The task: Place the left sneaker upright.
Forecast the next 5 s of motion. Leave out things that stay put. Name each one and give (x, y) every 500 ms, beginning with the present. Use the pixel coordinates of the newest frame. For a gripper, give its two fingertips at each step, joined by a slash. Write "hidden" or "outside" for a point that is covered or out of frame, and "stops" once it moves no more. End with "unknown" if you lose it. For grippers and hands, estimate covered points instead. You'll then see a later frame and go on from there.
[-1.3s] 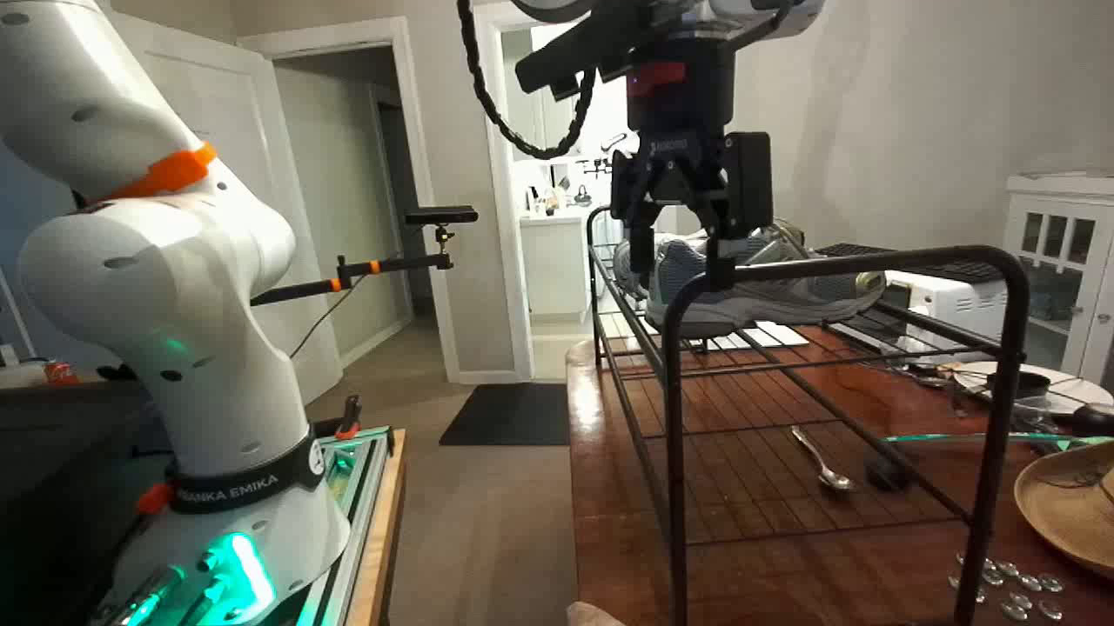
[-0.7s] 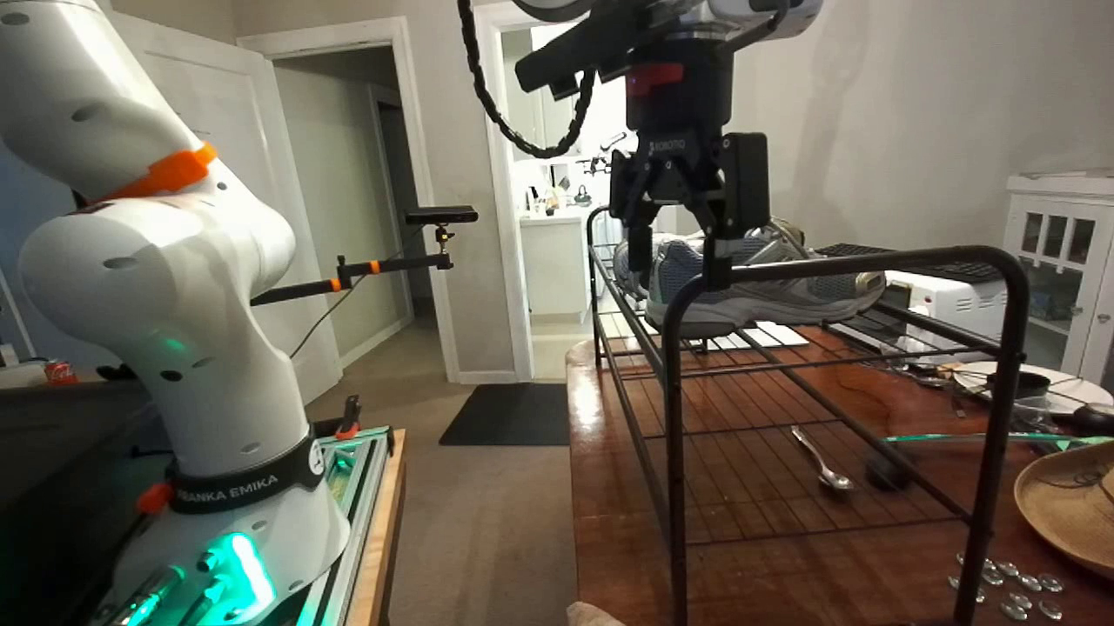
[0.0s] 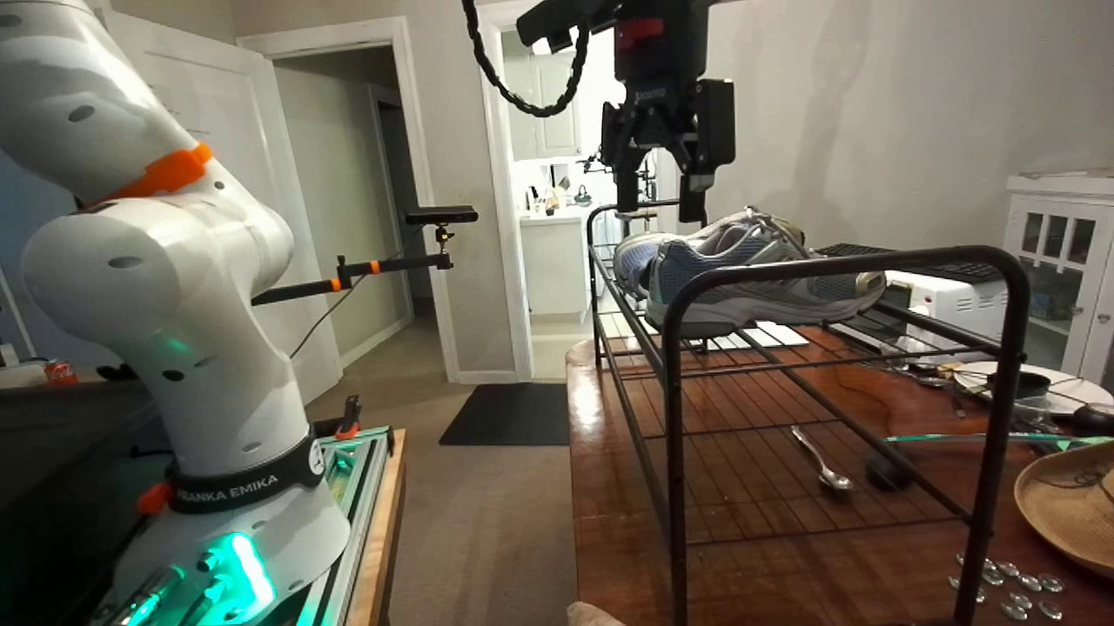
gripper: (690, 223)/(630, 216) (665, 215)/(618, 204) (655, 241)/(618, 219) (659, 257)/(627, 232) (653, 261)/(625, 233) (649, 263)/(633, 247) (650, 250)/(642, 243) (658, 241)/(653, 239) (670, 230)/(663, 230) (668, 226)/(661, 227) (657, 226)/(650, 228)

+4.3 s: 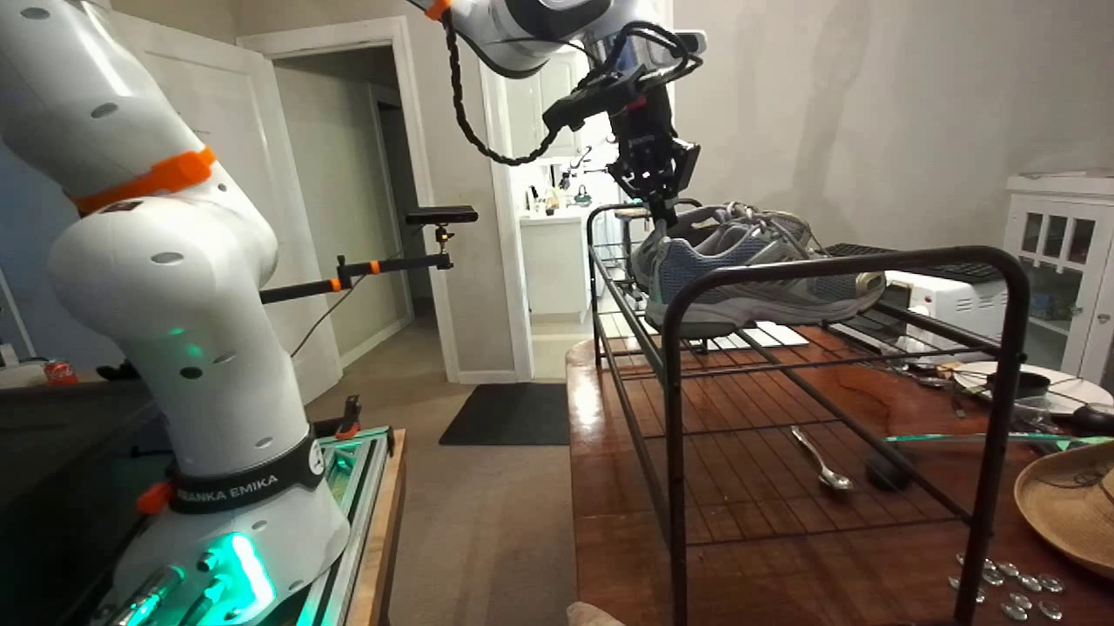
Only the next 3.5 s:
gripper: (671, 227)/(664, 228) (661, 226)/(653, 227) (651, 227)/(644, 228) (656, 222)/(636, 227) (678, 195)/(632, 208) (693, 170)/(647, 178) (704, 136)/(659, 144) (706, 125)/(661, 135)

